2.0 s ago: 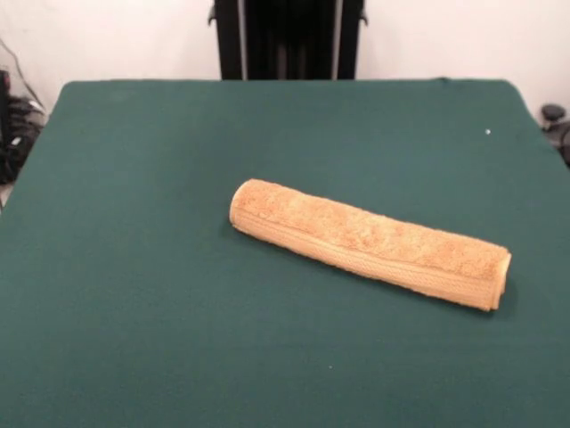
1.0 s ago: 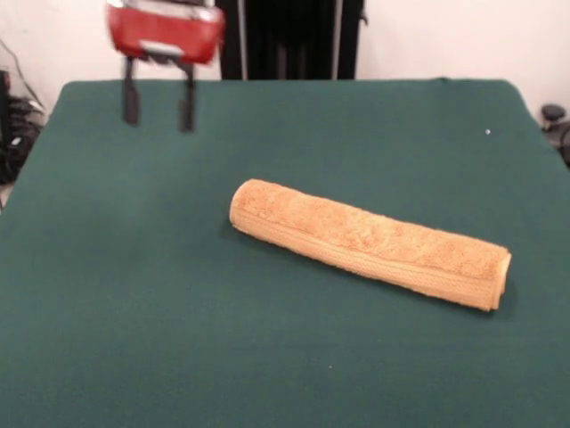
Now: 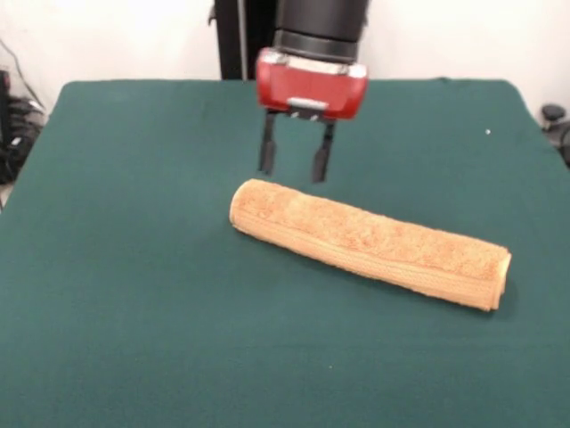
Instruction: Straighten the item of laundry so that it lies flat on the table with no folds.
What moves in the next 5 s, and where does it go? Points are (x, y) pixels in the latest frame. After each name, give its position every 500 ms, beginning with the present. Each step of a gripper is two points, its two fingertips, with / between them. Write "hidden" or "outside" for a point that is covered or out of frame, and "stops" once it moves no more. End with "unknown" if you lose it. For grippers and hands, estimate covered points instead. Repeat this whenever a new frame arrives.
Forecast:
gripper: (309, 182)/(271, 175) (205, 224)/(167, 215) (229, 247)/(190, 239) (240, 272)/(204, 267) (289, 282)/(252, 279) (305, 278)/(268, 278) (300, 268)/(263, 271) (249, 270)/(207, 274) (247, 264)/(209, 268) (281, 253)/(247, 257) (333, 242)/(303, 248)

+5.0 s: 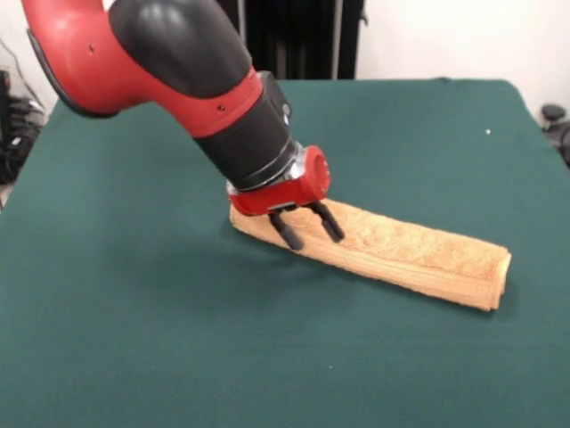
rolled orange towel: (370, 245) (372, 245) (383, 241) (383, 243) (383, 243) (383, 243) (383, 243) (383, 243) (383, 243) (383, 243) (390, 234)
gripper: (333, 242)/(303, 248) (355, 245)/(326, 250) (388, 231)/(357, 237) (398, 201)/(364, 205) (361, 172)/(329, 174) (312, 206)/(278, 206) (247, 254)/(204, 252) (237, 272)/(188, 272) (249, 323)/(210, 324) (375, 307)/(339, 310) (438, 263)/(403, 265)

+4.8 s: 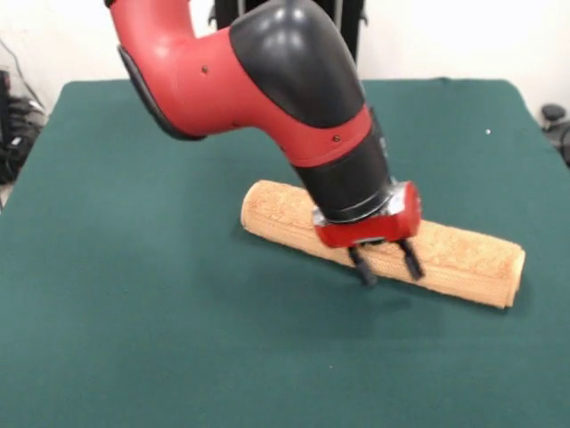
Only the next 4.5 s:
rolled orange towel: (383, 243) (396, 224) (395, 235) stops
gripper: (412, 283)/(377, 286) (463, 241)/(429, 242) (492, 197)/(458, 195) (506, 162)/(471, 158) (502, 144)/(468, 139) (454, 167)/(426, 161) (467, 163)/(440, 160) (492, 157)/(462, 156) (530, 123)/(499, 122) (560, 103)/(525, 101)

